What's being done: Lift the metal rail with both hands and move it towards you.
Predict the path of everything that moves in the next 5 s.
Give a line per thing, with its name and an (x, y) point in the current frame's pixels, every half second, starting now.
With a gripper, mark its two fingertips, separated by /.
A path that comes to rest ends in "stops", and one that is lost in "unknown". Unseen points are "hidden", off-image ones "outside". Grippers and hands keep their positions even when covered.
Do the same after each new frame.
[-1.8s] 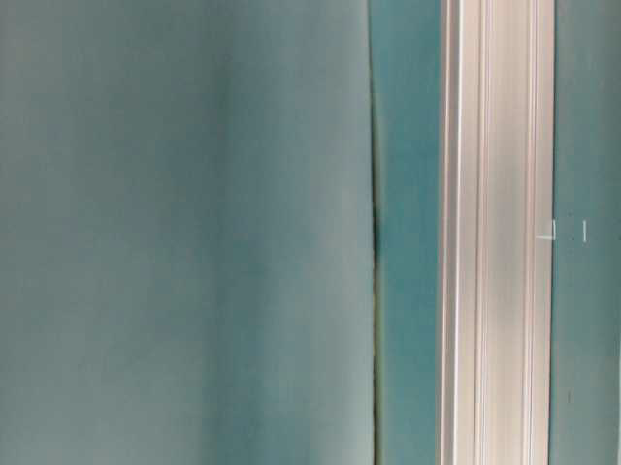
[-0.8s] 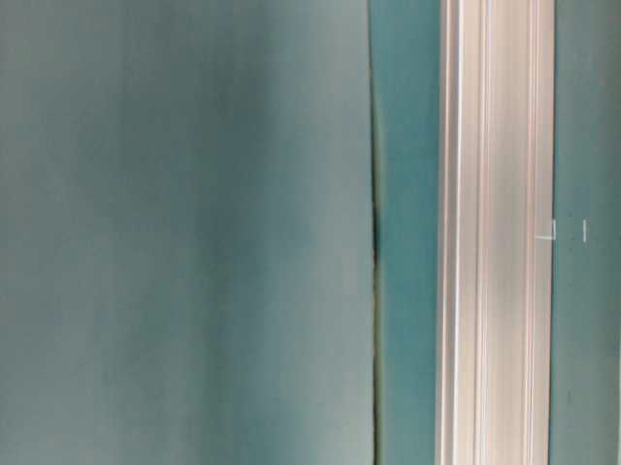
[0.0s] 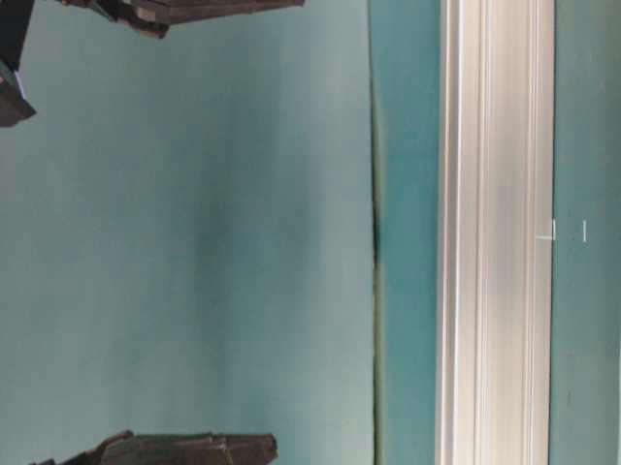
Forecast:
silver metal rail: (496, 234) (496, 234) (496, 234) (496, 234) (496, 234) (496, 234) (496, 234) (496, 234) (496, 234) (496, 234) (458, 238)
left gripper: (272, 442)/(277, 450) (277, 437)/(282, 447) (312, 441)/(329, 458) (356, 448)/(383, 463) (403, 447)/(441, 463) (441, 439)/(486, 463) (468, 437)/(517, 462) (475, 438)/(530, 463) (507, 454)/(534, 463) (509, 455)/(534, 463) (462, 463)/(485, 463)
right gripper: (302, 1)/(305, 0) (315, 6)/(319, 0) (329, 27)/(347, 4) (363, 33)/(392, 4) (419, 28)/(457, 5) (457, 24)/(506, 3) (482, 19)/(538, 0) (485, 18)/(545, 0) (519, 8)/(546, 0) (522, 7)/(545, 0) (488, 10)/(509, 2)

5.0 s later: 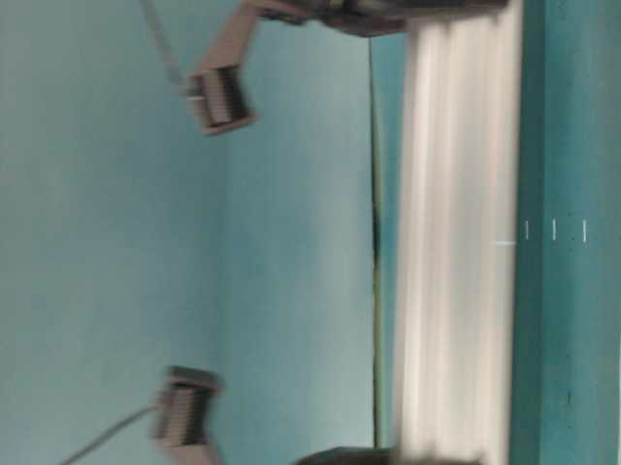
silver metal rail: (457, 238) (247, 233) (76, 229) hidden hidden hidden (179, 221) (300, 230) (420, 236) (493, 235) (530, 235)

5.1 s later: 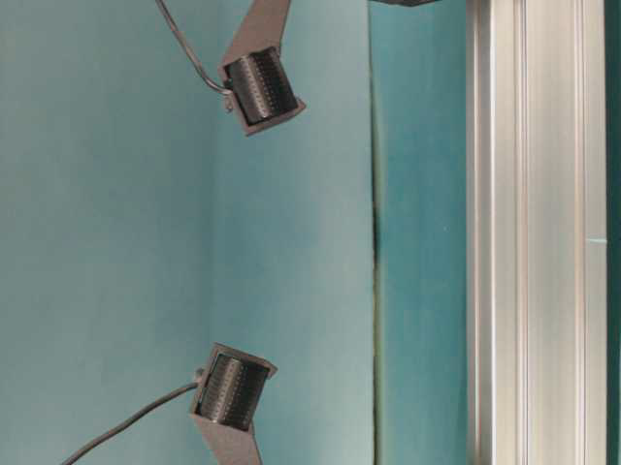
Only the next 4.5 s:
silver metal rail: (537, 236) (554, 235) stops

